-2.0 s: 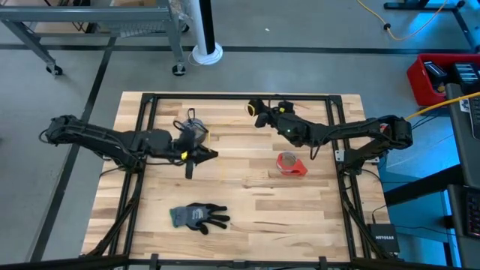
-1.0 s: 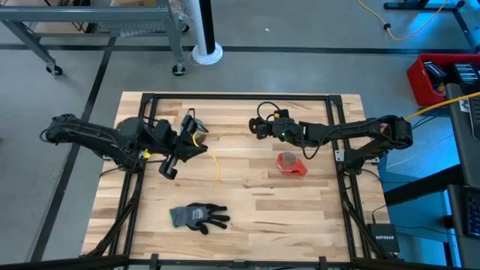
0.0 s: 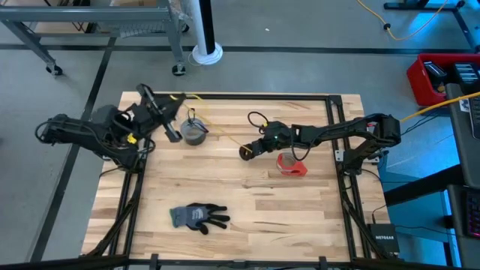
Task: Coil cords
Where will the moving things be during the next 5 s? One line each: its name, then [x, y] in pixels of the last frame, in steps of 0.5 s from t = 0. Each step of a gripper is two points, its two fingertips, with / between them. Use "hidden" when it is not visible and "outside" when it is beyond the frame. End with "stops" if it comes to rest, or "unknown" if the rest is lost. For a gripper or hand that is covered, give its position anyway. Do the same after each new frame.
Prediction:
black spool: [246, 152] [243, 152] [244, 139] [244, 126] [267, 109] [276, 114] [280, 125] [285, 136] [268, 136] [252, 137] [246, 139]
yellow cord: [214, 126] [210, 128] [213, 134] [216, 140] [221, 131] [229, 140] [238, 155] [247, 170] stops
robot's left gripper: [184, 94]/[184, 94] [184, 93]/[185, 95] [198, 125]/[198, 127] [199, 127]/[202, 136] [176, 127]/[177, 135] [161, 154]/[162, 159] [148, 132]/[149, 137] [173, 139]/[173, 144] [192, 142]/[193, 146] [211, 142]/[214, 147] [223, 145]/[227, 150]
robot's right gripper: [251, 147]/[251, 147] [246, 147]/[246, 147] [253, 122]/[253, 122] [251, 122]/[251, 122] [272, 103]/[272, 103] [294, 105]/[294, 105] [307, 123]/[307, 123] [292, 133]/[292, 133] [277, 133]/[277, 133] [252, 133]/[252, 133] [250, 131]/[250, 131]

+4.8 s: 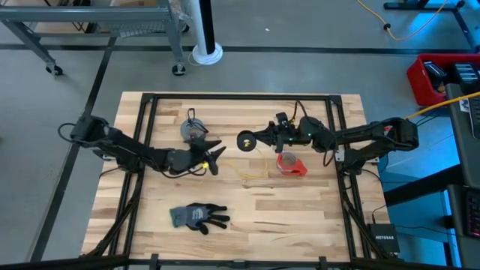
black spool: [247, 141] [246, 135] [245, 129] [245, 122] [247, 116] [246, 118] [245, 119] [245, 120] [245, 120] [245, 122] [245, 132]
robot's left gripper: [222, 142]/[226, 147] [226, 144]/[229, 149] [241, 139]/[245, 144] [237, 133]/[243, 136] [237, 132]/[242, 135] [239, 134]/[244, 137] [241, 141]/[246, 145] [244, 143]/[248, 147] [245, 137]/[250, 140] [247, 139]/[248, 140] [238, 143]/[238, 143]
robot's right gripper: [251, 135]/[251, 135] [250, 127]/[250, 127] [251, 119]/[251, 119] [251, 119]/[251, 119] [253, 111]/[253, 111] [252, 113]/[252, 113] [252, 115]/[252, 115] [251, 116]/[251, 116] [251, 116]/[251, 116] [251, 118]/[251, 118] [251, 127]/[251, 127]

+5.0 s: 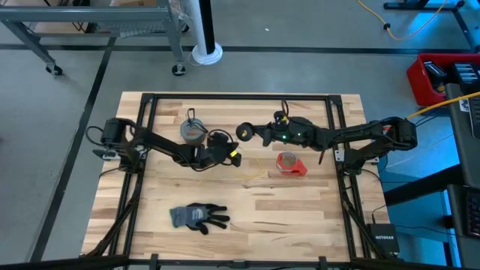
black spool: [245, 132] [249, 138] [250, 135] [251, 133] [253, 143] [253, 138] [249, 135] [246, 134] [244, 130] stops
yellow cord: [241, 164] [233, 166] [230, 166] [229, 168] [227, 170] [227, 168] [228, 167] [230, 167] [231, 167] stops
robot's left gripper: [238, 143]/[238, 143] [229, 136]/[229, 136] [229, 146]/[229, 147] [230, 154]/[230, 154] [231, 144]/[231, 144] [240, 139]/[240, 139] [249, 137]/[249, 137] [248, 150]/[249, 150] [238, 146]/[238, 146] [231, 140]/[231, 140] [236, 151]/[236, 152]
robot's right gripper: [251, 127]/[251, 127] [254, 133]/[254, 133] [253, 130]/[254, 130] [256, 126]/[256, 126] [258, 139]/[258, 139] [259, 134]/[259, 134] [254, 130]/[254, 130] [250, 126]/[251, 126] [248, 125]/[249, 125] [249, 129]/[249, 129] [247, 129]/[247, 129]

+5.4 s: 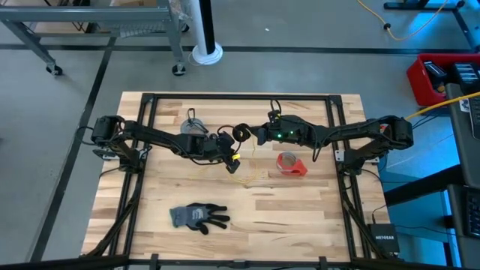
black spool: [241, 133] [245, 131] [260, 132] [270, 130] [265, 128] [256, 128] [255, 127] [255, 127] [255, 127] [255, 127] [253, 137]
yellow cord: [235, 167] [238, 166] [240, 166] [240, 163] [239, 162] [238, 162] [237, 160] [235, 158] [235, 157] [235, 157] [228, 163]
robot's left gripper: [234, 151]/[238, 155] [229, 155]/[233, 158] [207, 143]/[211, 147] [194, 145]/[198, 148] [213, 147]/[216, 150] [243, 147]/[246, 152] [255, 146]/[257, 151] [255, 143]/[258, 147] [255, 142]/[257, 144] [256, 144]/[256, 144] [240, 145]/[240, 145]
robot's right gripper: [247, 128]/[247, 128] [249, 125]/[249, 125] [268, 128]/[268, 128] [277, 130]/[277, 130] [270, 126]/[270, 126] [261, 125]/[261, 125] [261, 123]/[261, 123] [261, 124]/[261, 123] [261, 123]/[261, 123] [261, 124]/[261, 124] [258, 134]/[258, 134]

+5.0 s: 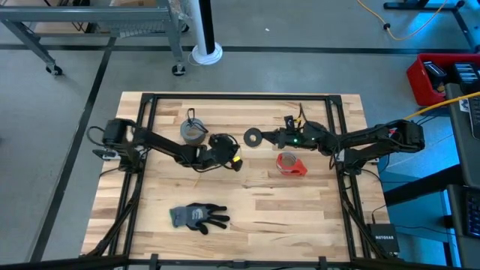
black spool: [253, 137] [255, 147] [258, 150] [260, 147] [258, 145] [249, 144] [245, 137] [243, 133] [245, 133] [249, 133] [256, 133]
yellow cord: [228, 163] [221, 165] [222, 165] [221, 163] [220, 161] [220, 162] [220, 164] [218, 164] [218, 164] [221, 164] [226, 165]
robot's left gripper: [240, 145]/[240, 145] [232, 150]/[232, 150] [237, 147]/[237, 147] [239, 141]/[239, 141] [244, 134]/[244, 134] [246, 143]/[246, 143] [247, 153]/[247, 153] [240, 157]/[240, 157] [240, 155]/[240, 155] [238, 156]/[241, 160] [233, 157]/[236, 161]
robot's right gripper: [258, 134]/[258, 134] [260, 143]/[260, 143] [263, 146]/[263, 146] [264, 141]/[264, 141] [263, 142]/[263, 142] [253, 140]/[253, 140] [250, 132]/[250, 132] [249, 129]/[249, 129] [252, 128]/[252, 128] [252, 127]/[252, 127] [256, 124]/[256, 124]

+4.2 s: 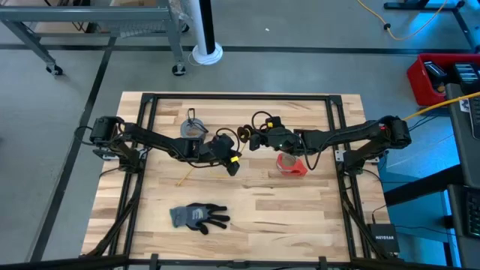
black spool: [245, 133] [252, 133] [259, 133] [271, 137] [274, 137] [270, 137] [268, 137] stops
yellow cord: [218, 164] [223, 164] [228, 165] [237, 165] [242, 165] stops
robot's left gripper: [240, 156]/[241, 157] [237, 156]/[240, 160] [233, 158]/[235, 161] [232, 157]/[235, 160] [244, 159]/[247, 162] [258, 160]/[260, 164] [262, 157]/[264, 160] [263, 163]/[264, 166] [261, 156]/[263, 160] stops
robot's right gripper: [251, 129]/[252, 129] [252, 127]/[252, 127] [261, 125]/[262, 125] [281, 132]/[282, 132] [278, 136]/[278, 136] [275, 134]/[275, 134] stops

